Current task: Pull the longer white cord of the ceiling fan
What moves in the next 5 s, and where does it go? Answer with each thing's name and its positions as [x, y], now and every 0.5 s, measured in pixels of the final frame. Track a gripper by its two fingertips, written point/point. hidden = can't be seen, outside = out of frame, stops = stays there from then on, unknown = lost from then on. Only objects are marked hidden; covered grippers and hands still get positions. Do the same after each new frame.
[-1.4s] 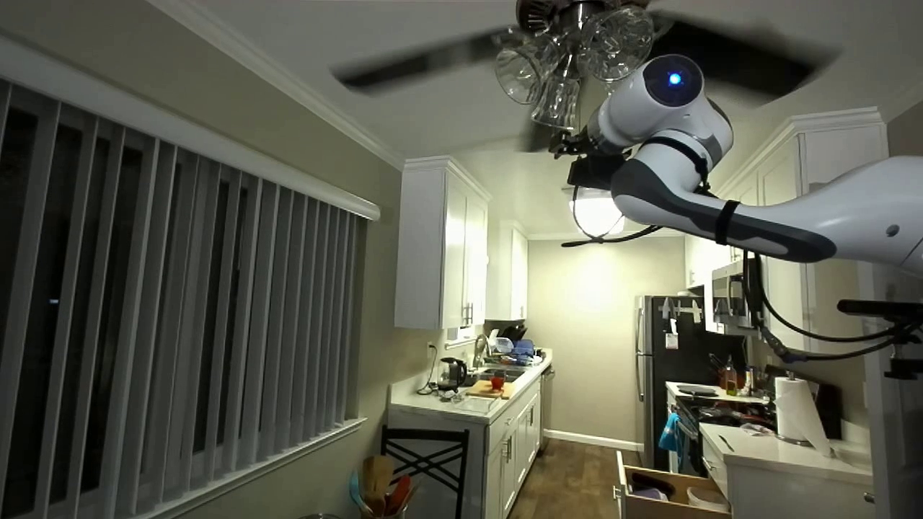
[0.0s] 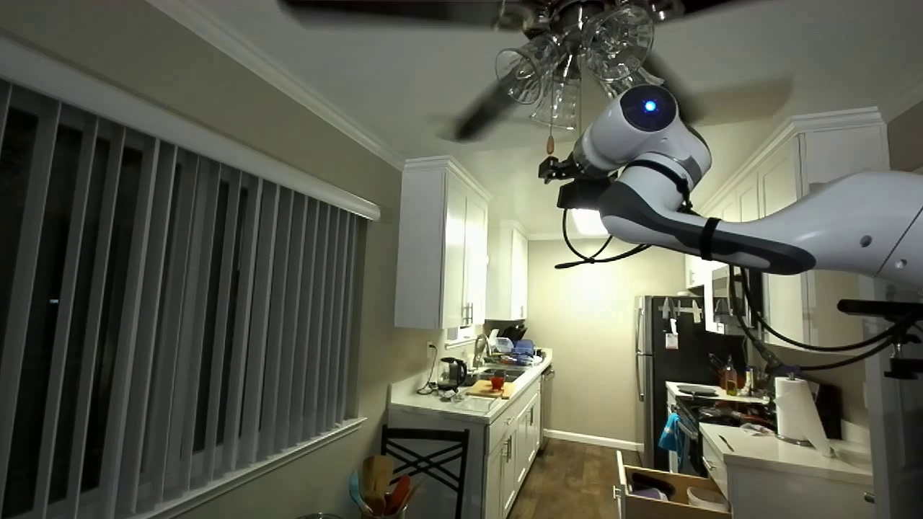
gripper: [587, 184]/[549, 179] [597, 199]/[560, 198] [602, 195]/[566, 196] [605, 195]/[570, 195] [616, 184]/[581, 183] [614, 189]/[580, 187] [612, 180]/[580, 177] [606, 173]/[574, 170] [591, 169]/[559, 166] [575, 170]/[548, 167] [569, 166]/[558, 164]

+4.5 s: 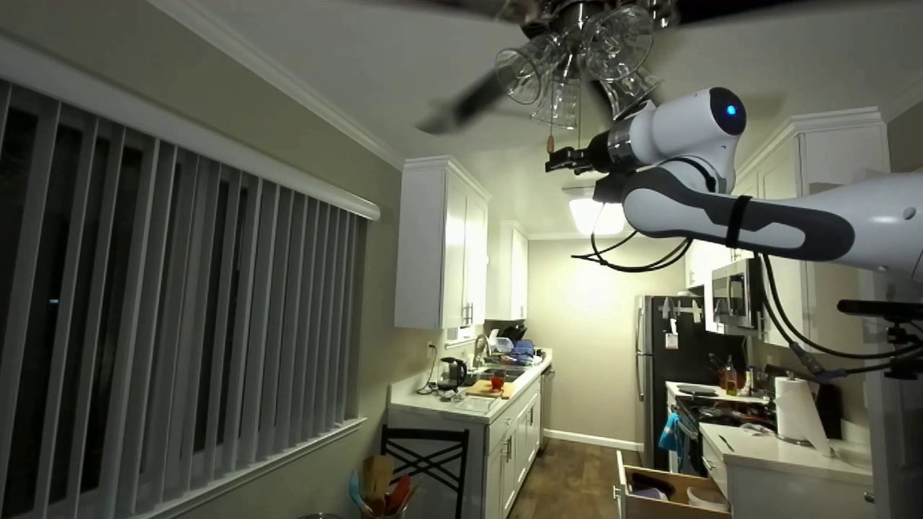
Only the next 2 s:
gripper: [576, 170]/[548, 167] [569, 166]/[557, 164] [568, 167]/[566, 167] [568, 183]/[566, 183] [579, 192]/[574, 192]

